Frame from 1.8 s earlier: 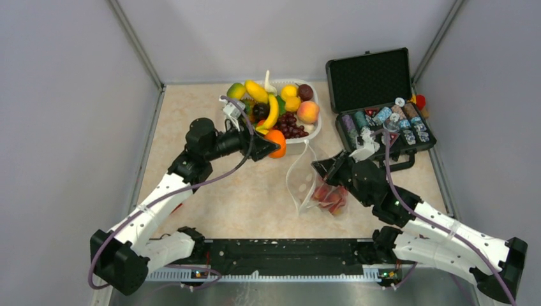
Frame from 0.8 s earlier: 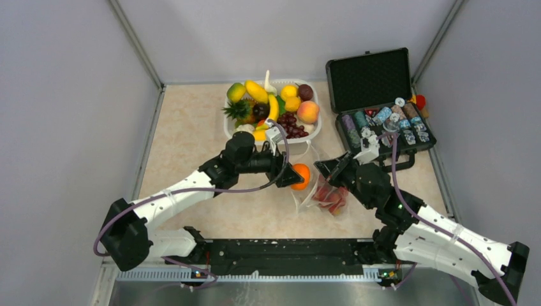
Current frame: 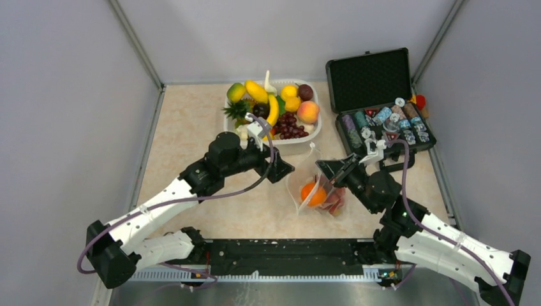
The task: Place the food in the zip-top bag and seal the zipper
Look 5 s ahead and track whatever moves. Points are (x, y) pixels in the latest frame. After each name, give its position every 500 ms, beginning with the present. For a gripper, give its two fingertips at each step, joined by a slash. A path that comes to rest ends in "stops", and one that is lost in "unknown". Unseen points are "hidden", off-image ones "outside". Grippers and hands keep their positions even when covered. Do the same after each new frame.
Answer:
white garlic bulb: (269, 86) (269, 86) (269, 86) (269, 86) (269, 86) (269, 86) (270, 84) (266, 83) (270, 81) (275, 85) (280, 120)
yellow banana: (271, 112) (271, 112) (271, 112) (271, 112) (271, 112) (271, 112) (271, 112) (270, 113) (271, 122) (272, 130) (272, 130)
robot's left gripper: (278, 153)/(294, 167) (251, 123)/(275, 129) (247, 101)/(271, 103) (255, 79)/(277, 83) (259, 75)/(277, 77) (261, 78)/(275, 80) (269, 84)/(270, 84) (263, 82)/(263, 82) (260, 88)/(260, 88) (277, 82)/(278, 83) (275, 110)/(277, 111)

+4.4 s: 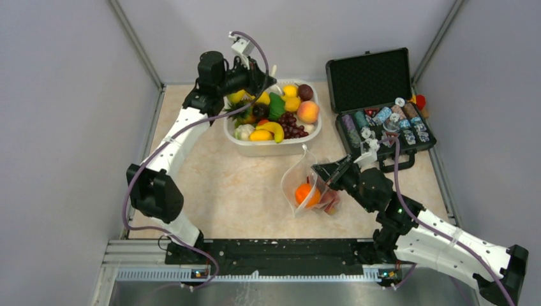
orange toy pumpkin: (308, 195) (308, 195) (308, 194) (308, 194) (303, 194) (296, 195) (298, 197) (299, 199) stops
white garlic bulb: (274, 80) (279, 115) (286, 152) (293, 169) (295, 172) (295, 175) (292, 177) (289, 184) (287, 188) (287, 189) (291, 190)
bunch of red berries: (324, 195) (324, 195) (324, 195) (324, 195) (318, 191) (310, 186) (312, 188) stops
robot's left gripper: (275, 80)/(276, 80) (275, 110)/(276, 111) (283, 147)/(284, 150) (292, 162)/(293, 165) (301, 166)/(304, 171) (302, 152)/(311, 163) (282, 133)/(300, 154) (266, 143)/(288, 159) (262, 160)/(282, 171) (278, 172)/(278, 172) (298, 162)/(298, 162)
robot's right gripper: (314, 165)/(314, 165) (315, 165)/(315, 165) (315, 162)/(315, 162) (312, 161)/(312, 161) (311, 161)/(311, 161) (319, 156)/(319, 156) (319, 159)/(319, 159) (315, 160)/(315, 160) (310, 161)/(310, 161) (311, 161)/(311, 161) (327, 154)/(327, 154)

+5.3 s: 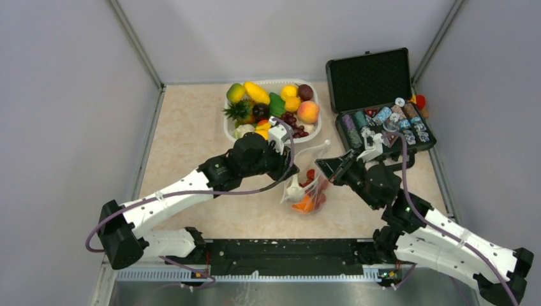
yellow banana: (270, 130) (272, 131) (274, 131) (274, 131) hidden (278, 127) (272, 127) (268, 124) (267, 132) (270, 149) (275, 171)
robot's left gripper: (294, 166)/(300, 170) (265, 141)/(288, 155) (255, 123)/(278, 129) (270, 130)/(288, 135) (275, 138)/(283, 140) (274, 138)/(280, 140) (267, 141)/(272, 144) (265, 139)/(270, 142) (257, 141)/(262, 145) (263, 164)/(266, 170) (257, 181)/(258, 190)
robot's right gripper: (317, 159)/(317, 159) (319, 159)/(319, 159) (319, 160)/(319, 160) (319, 160)/(319, 160) (319, 160)/(319, 160) (320, 161)/(320, 161) (319, 160)/(319, 160) (317, 159)/(317, 159) (297, 158)/(297, 158) (307, 156)/(307, 156) (308, 157)/(308, 157)

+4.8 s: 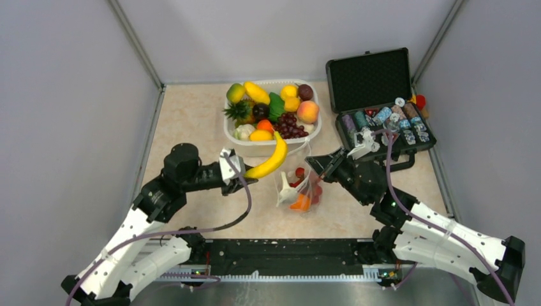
orange toy pumpkin: (300, 201) (300, 201) (299, 201) (298, 201) (297, 201) (298, 201) (299, 200) (300, 201) (304, 204) (309, 202) (312, 200)
white garlic bulb: (287, 190) (287, 191) (286, 192) (285, 193) (283, 194) (284, 193) (285, 193) (287, 192) (289, 195) (295, 194) (297, 195)
yellow banana: (270, 160) (281, 183) (284, 182) (292, 177) hidden hidden (303, 183) (306, 184) (310, 189) (315, 183) (316, 181)
clear zip-top bag: (299, 179) (299, 179) (298, 179) (298, 180) (298, 180) (299, 180) (300, 180) (301, 180) (304, 182) (308, 180) (311, 180)
bunch of red berries: (309, 186) (309, 186) (309, 186) (310, 187) (310, 188) (311, 188) (312, 188) (314, 190) (319, 193) (321, 191) (323, 190)
robot's left gripper: (257, 171)/(259, 179) (261, 190)/(260, 198) (263, 185)/(261, 193) (265, 179)/(263, 187) (272, 178)/(270, 186) (282, 177)/(280, 184) (292, 172)/(288, 192) (294, 176)/(293, 183) (298, 185)/(295, 192) (306, 180)/(304, 186) (311, 168)/(309, 185)
robot's right gripper: (307, 157)/(307, 157) (308, 157)/(308, 157) (301, 159)/(301, 159) (299, 159)/(299, 159) (296, 161)/(296, 161) (296, 160)/(296, 160) (303, 158)/(303, 158) (308, 158)/(308, 158) (309, 159)/(309, 159) (310, 158)/(310, 158) (315, 158)/(315, 158)

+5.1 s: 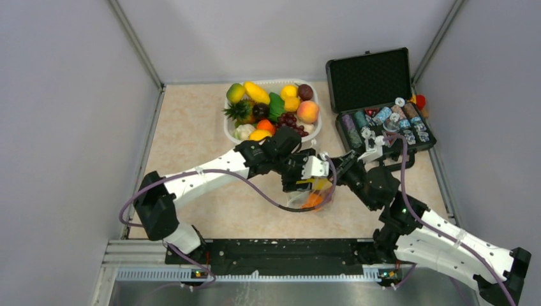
dark purple round fruit: (260, 111) (260, 111) (260, 111) (260, 111) (260, 111) hidden hidden (261, 113) (260, 129) (274, 155) (291, 174)
robot's left gripper: (307, 170)/(305, 190) (297, 156)/(298, 185) (253, 120)/(275, 138) (246, 100)/(269, 104) (251, 103)/(273, 104) (252, 108)/(270, 110) (255, 110)/(269, 112) (254, 109)/(267, 111) (257, 124)/(269, 128) (270, 151)/(277, 161) (290, 170)/(297, 183)

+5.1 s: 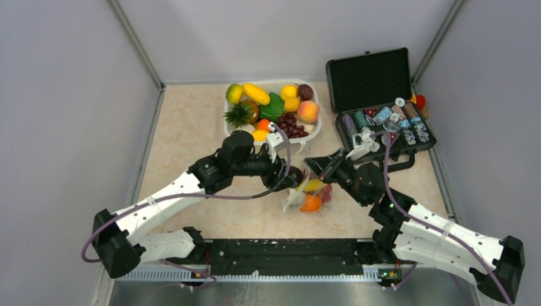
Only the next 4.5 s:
orange toy pumpkin: (310, 202) (309, 202) (304, 199) (305, 199) (310, 202) (325, 205) (323, 206) (327, 205) stops
white garlic bulb: (295, 196) (294, 198) (289, 193) (291, 193) (295, 195) (310, 198) (309, 201) (313, 201) stops
yellow banana: (309, 185) (306, 185) (309, 182) (311, 184) (312, 185) (324, 187) (320, 189) (324, 188) stops
dark purple round fruit: (293, 177) (297, 172) (302, 172) (306, 172) (312, 174) (326, 176) (320, 176) (325, 175) stops
clear zip-top bag: (307, 182) (306, 181) (303, 179) (304, 179) (308, 182) (320, 184) (316, 186) (319, 185) stops
bunch of red berries: (320, 189) (319, 190) (316, 189) (318, 190) (321, 192) (334, 194) stops
robot's left gripper: (290, 171)/(297, 183) (298, 163)/(307, 174) (300, 157)/(313, 170) (303, 161)/(314, 174) (297, 157)/(308, 171) (267, 126)/(288, 141) (258, 110)/(280, 119) (269, 96)/(289, 102) (279, 98)/(297, 99) (285, 102)/(301, 103)
robot's right gripper: (306, 159)/(306, 159) (305, 159)/(305, 159) (309, 157)/(309, 157) (315, 157)/(315, 157) (323, 158)/(323, 158) (334, 159)/(334, 159) (324, 160)/(324, 160) (332, 158)/(332, 158) stops

